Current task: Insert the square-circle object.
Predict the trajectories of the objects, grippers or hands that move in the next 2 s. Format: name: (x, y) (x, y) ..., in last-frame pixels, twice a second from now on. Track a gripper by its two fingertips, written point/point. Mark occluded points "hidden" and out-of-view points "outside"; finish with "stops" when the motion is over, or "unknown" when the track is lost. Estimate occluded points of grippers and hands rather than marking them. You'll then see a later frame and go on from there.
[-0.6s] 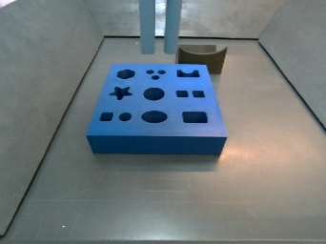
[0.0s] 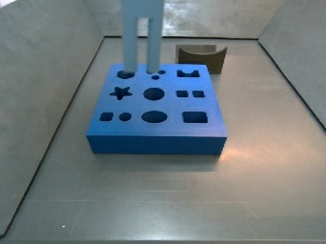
light blue square-circle peg: (142, 7) (115, 60) (111, 74) (111, 85) (111, 96)
gripper: outside (127, 37)/(97, 35) (124, 55)/(96, 53) (120, 59)/(93, 57) (121, 82)/(97, 81)

